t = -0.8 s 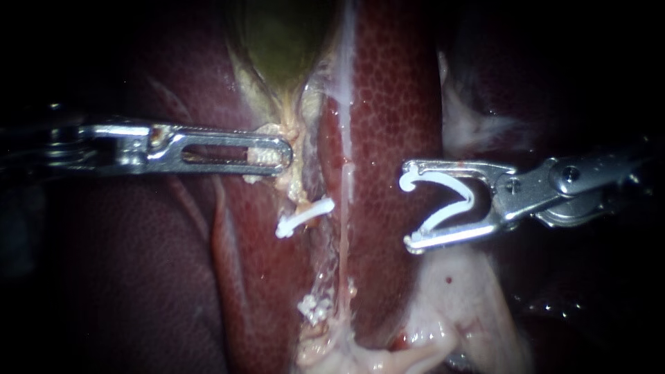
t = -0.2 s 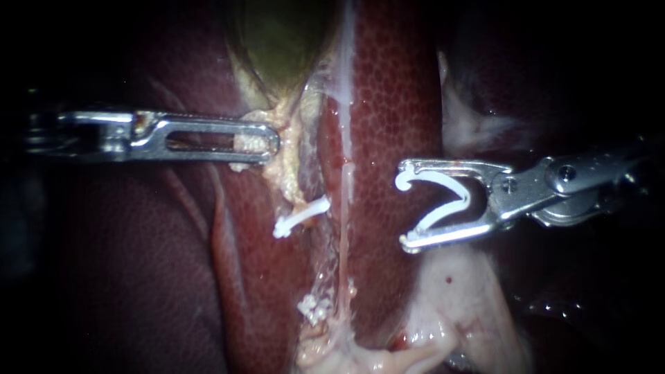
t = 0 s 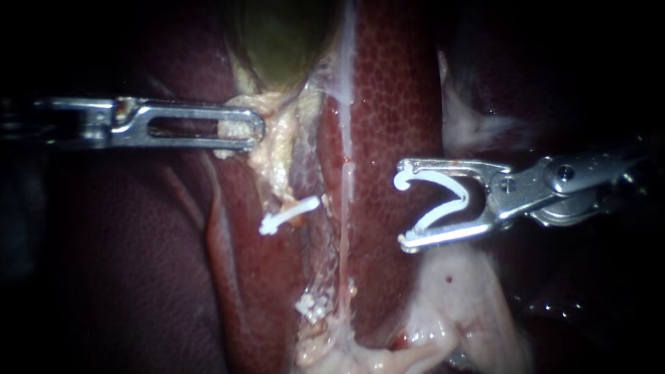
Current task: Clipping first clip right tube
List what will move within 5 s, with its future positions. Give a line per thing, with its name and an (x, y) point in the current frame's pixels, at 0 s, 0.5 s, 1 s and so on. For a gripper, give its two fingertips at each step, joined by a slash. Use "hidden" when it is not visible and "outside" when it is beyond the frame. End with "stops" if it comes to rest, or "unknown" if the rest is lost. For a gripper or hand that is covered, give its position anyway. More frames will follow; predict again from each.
white surgical clip: (433, 202) (433, 202) (429, 205) (406, 232) (382, 259) (363, 267) (350, 274) (341, 281) (337, 284) stops
yellowish gallbladder neck tissue: (263, 136) (237, 116) (235, 115) (235, 117) (235, 118) (236, 119) stops
left gripper: (264, 126)/(262, 133) (220, 100)/(218, 107) (216, 99)/(214, 106) (217, 101)/(215, 108) (217, 103)/(215, 111) (218, 105)/(216, 113) (219, 106)/(217, 114) stops
right gripper: (399, 165)/(401, 246) (398, 165)/(401, 246) (394, 170)/(397, 250) (373, 202)/(376, 274) (352, 234)/(355, 297) (336, 246)/(338, 302) (323, 255)/(326, 308) (314, 263)/(319, 315) (308, 271)/(313, 316) (306, 283)/(309, 311) (302, 285)/(305, 299)

